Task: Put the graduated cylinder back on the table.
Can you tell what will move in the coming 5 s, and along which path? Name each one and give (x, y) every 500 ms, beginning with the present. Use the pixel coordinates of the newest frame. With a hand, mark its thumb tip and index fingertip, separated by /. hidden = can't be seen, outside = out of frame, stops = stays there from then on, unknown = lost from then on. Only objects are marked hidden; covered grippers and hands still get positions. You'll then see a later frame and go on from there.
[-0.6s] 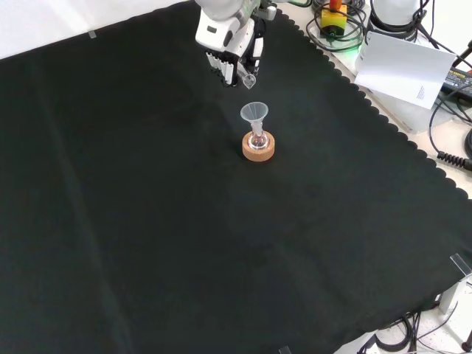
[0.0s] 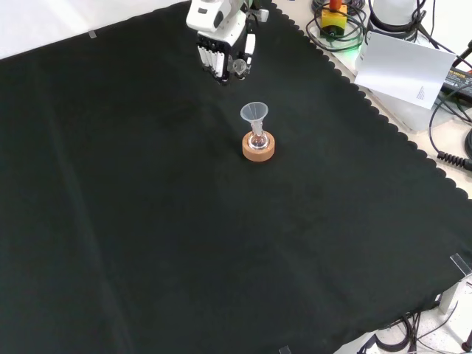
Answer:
clear graduated cylinder: (233, 68) (215, 77) (196, 86) (179, 94) (165, 100) (154, 105) (153, 108) (152, 109) stops
white five-fingered robot hand: (243, 74)/(223, 81) (225, 84)/(204, 89) (206, 93)/(186, 96) (189, 102)/(168, 103) (175, 109)/(155, 111) (163, 116)/(145, 117) (160, 119)/(143, 120) (160, 121)/(143, 122) (160, 122)/(144, 125) (159, 121)/(138, 126) (161, 119)/(131, 124)

